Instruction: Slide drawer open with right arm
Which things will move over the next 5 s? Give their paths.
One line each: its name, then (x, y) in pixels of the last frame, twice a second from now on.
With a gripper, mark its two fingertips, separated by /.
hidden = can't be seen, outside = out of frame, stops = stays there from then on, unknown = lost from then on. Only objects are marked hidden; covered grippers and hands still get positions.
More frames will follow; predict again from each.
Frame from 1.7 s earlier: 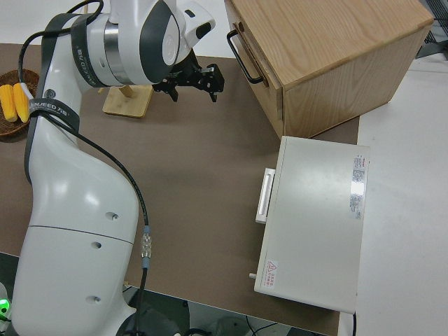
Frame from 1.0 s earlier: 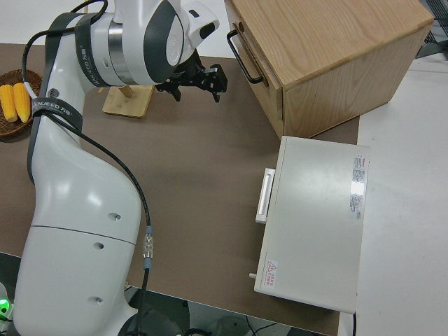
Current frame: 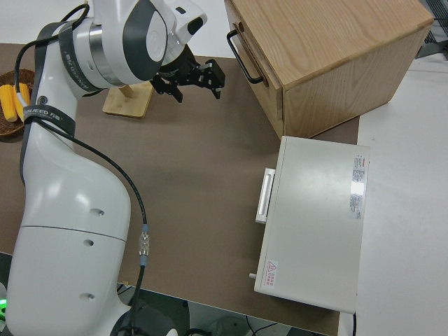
robot's right gripper: (218, 95)/(183, 99) (188, 81)/(162, 96) (179, 66)/(169, 92) (179, 57)/(180, 85) (189, 48)/(196, 75) (212, 44)/(219, 70) (225, 36)/(233, 62) (236, 38)/(241, 61) (246, 44)/(247, 50) stops

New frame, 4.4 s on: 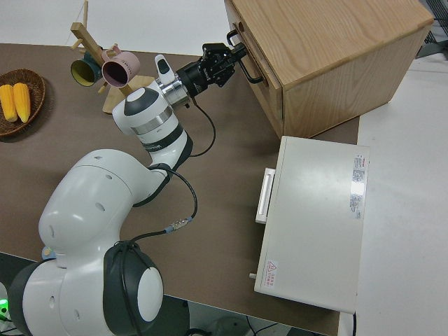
wooden drawer with black handle: (296, 39) (293, 40) (279, 46) (264, 53) (249, 61) (234, 68) (219, 75) (214, 77) (210, 79) stops
robot's right gripper: (245, 44)/(246, 49) (244, 45)/(245, 50) (229, 51)/(230, 56) (211, 59)/(214, 64) (196, 68)/(198, 73) (179, 78)/(181, 82) (165, 86)/(168, 90) (153, 91)/(155, 95) (152, 92)/(154, 96) (146, 89)/(152, 99) (135, 84)/(149, 105)

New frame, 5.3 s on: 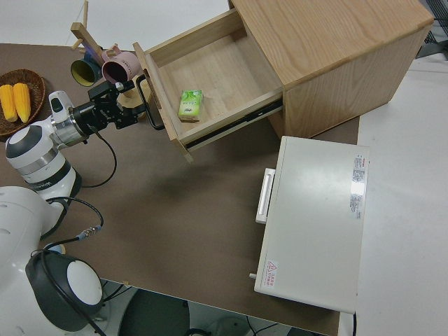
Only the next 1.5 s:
robot's right gripper: (135, 84)/(149, 105) (121, 89)/(132, 109) (107, 102)/(105, 120) (132, 107)/(107, 118)

